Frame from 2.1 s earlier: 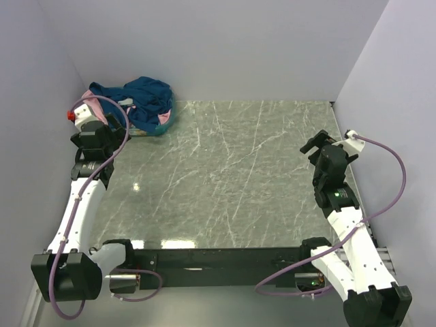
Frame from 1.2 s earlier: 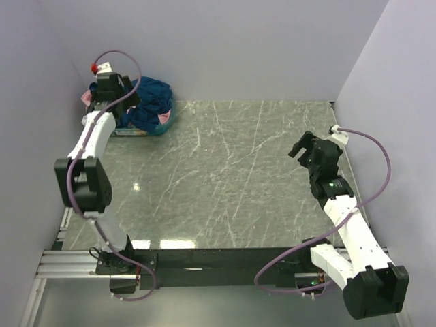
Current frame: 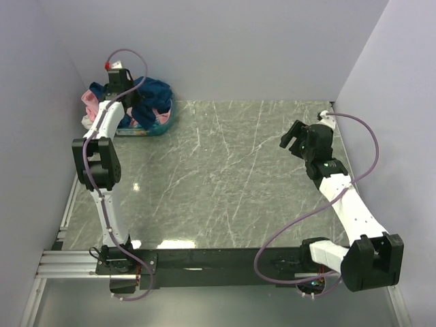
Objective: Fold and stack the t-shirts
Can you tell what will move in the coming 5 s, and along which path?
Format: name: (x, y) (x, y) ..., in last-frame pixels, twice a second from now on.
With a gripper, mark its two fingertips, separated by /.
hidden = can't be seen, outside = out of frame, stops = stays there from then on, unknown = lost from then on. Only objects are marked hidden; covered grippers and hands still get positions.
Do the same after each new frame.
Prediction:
dark blue t-shirt: (136, 101) (133, 91) (125, 80) (164, 110) (203, 141) (219, 154) (219, 154) (219, 154) (232, 151) (245, 149) (246, 149)
robot's left gripper: (140, 98)/(140, 98) (128, 71)/(128, 71) (114, 37)/(114, 37) (193, 69)/(197, 69) (187, 141)/(201, 139) (182, 169)/(194, 168) (191, 176)/(201, 173) (201, 176)/(201, 176) (196, 160)/(196, 160) (186, 165)/(197, 161) (207, 141)/(214, 138)
robot's right gripper: (283, 137)/(301, 145) (282, 135)/(298, 143) (284, 132)/(301, 140) (288, 137)/(304, 146) (279, 153)/(294, 159) (238, 152)/(253, 153) (221, 166)/(234, 166) (225, 170)/(225, 170) (265, 134)/(265, 134) (266, 133)/(276, 136) (264, 155)/(274, 158)

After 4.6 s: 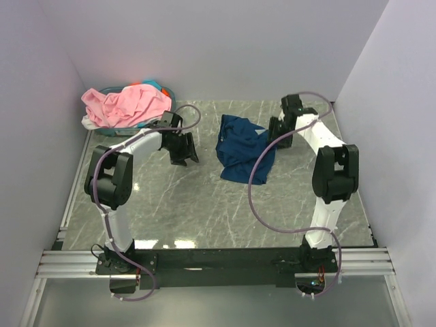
dark blue t-shirt: (246, 149) (246, 149) (246, 149) (246, 149) (247, 150) (247, 150) (247, 150) (246, 150) (244, 149) (242, 147) (235, 142)
robot's left gripper: (187, 165)/(198, 161) (211, 137)/(218, 135) (222, 145)/(228, 143) (219, 147)/(225, 145) (220, 153)/(224, 152) (221, 152)/(225, 151) (226, 153)/(226, 153) (225, 136)/(225, 136) (221, 132)/(221, 132) (204, 118)/(204, 118) (189, 113)/(189, 113)
robot's right gripper: (266, 145)/(276, 148) (263, 154)/(273, 157) (262, 154)/(271, 157) (261, 154)/(269, 158) (260, 157)/(269, 160) (260, 158)/(269, 162) (260, 159)/(268, 161) (262, 161)/(270, 163) (262, 174)/(271, 177) (260, 178)/(269, 181) (265, 171)/(265, 171)

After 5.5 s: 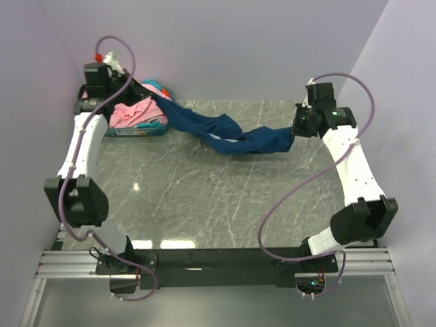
dark blue t-shirt: (223, 131) (223, 152) (222, 158) (220, 160) (219, 161) (219, 161) (216, 159) (218, 153) (227, 139) (234, 139) (239, 112)
robot's left gripper: (152, 93)/(152, 93) (147, 107)/(147, 107) (159, 128)/(159, 128) (160, 130)/(160, 130) (160, 130)/(160, 130) (160, 130)/(160, 130) (160, 130)/(160, 130) (154, 113)/(154, 113) (123, 69)/(123, 69) (143, 50)/(143, 50) (165, 27)/(165, 27)
robot's right gripper: (294, 133)/(294, 133) (305, 127)/(305, 127) (290, 159)/(296, 161) (287, 174)/(291, 176) (286, 177)/(291, 178) (286, 178)/(291, 180) (285, 180)/(285, 180) (297, 140)/(297, 140) (329, 116)/(329, 116) (328, 102)/(328, 102) (342, 79)/(342, 79)

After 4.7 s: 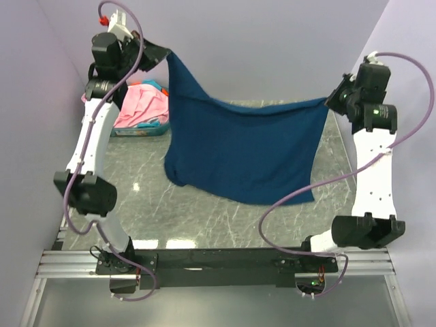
dark blue t-shirt: (240, 142) (238, 87) (240, 111) (236, 153) (248, 170) (248, 170) (248, 170) (248, 168) (248, 164) (247, 160) (246, 158)
robot's left gripper: (168, 49)/(168, 49) (151, 13)/(151, 13) outside (185, 27)/(185, 27) (195, 84)/(207, 77) (198, 131)/(214, 124) (198, 150)/(213, 142) (195, 151)/(211, 142) (194, 139)/(210, 131) (194, 128)/(209, 120) (192, 123)/(207, 117)
robot's right gripper: (328, 99)/(328, 99) (361, 73)/(361, 73) (419, 75)/(419, 75) (357, 89)/(357, 89) (318, 117)/(334, 126) (299, 149)/(313, 158) (293, 164)/(307, 173) (291, 164)/(303, 174) (289, 160)/(301, 169) (281, 150)/(293, 158) (280, 141)/(291, 150)

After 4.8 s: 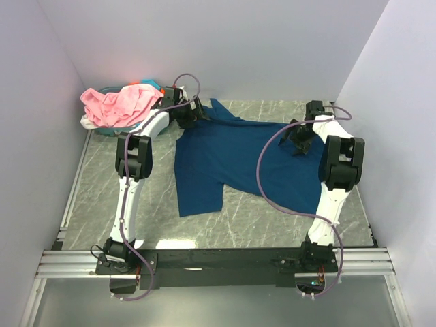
robot's left gripper: (194, 126)/(208, 119) (184, 104)/(203, 101) (171, 112)/(195, 108) (160, 171)/(181, 165) (170, 209)/(185, 205) (176, 215)/(187, 212) (176, 216)/(185, 214) (181, 213)/(182, 213) (179, 207)/(179, 207) (173, 206)/(173, 206) (167, 201)/(167, 201)
robot's right gripper: (279, 145)/(292, 154) (281, 138)/(293, 147) (294, 140)/(308, 149) (299, 150)/(312, 160) (297, 159)/(310, 169) (295, 162)/(308, 172) (296, 161)/(308, 171) (296, 162)/(308, 172) (303, 182)/(316, 193) (302, 205)/(312, 217) (302, 210)/(312, 222)

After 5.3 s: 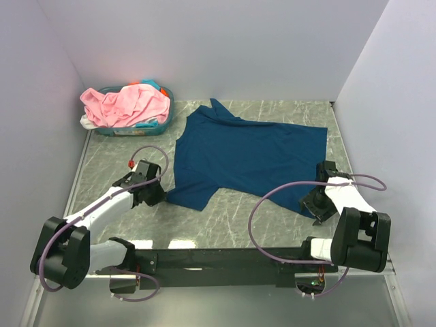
dark blue t-shirt: (245, 159) (244, 159) (243, 160) (243, 160) (244, 159) (246, 155) (247, 150) (247, 147) stops
robot's left gripper: (165, 198)/(165, 198) (161, 198)/(161, 198) (160, 198)/(160, 198) (160, 194)/(160, 194) (162, 191)/(162, 191) (176, 157)/(176, 157) (193, 122)/(193, 122) (197, 115)/(197, 115) (197, 108)/(197, 108) stops
robot's right gripper: (303, 212)/(314, 224) (305, 213)/(316, 224) (307, 216)/(312, 222) (309, 217)/(309, 217) (310, 212)/(310, 212) (311, 197)/(311, 197) (307, 177)/(307, 177) (309, 165)/(309, 165) (315, 167)/(315, 167) stops

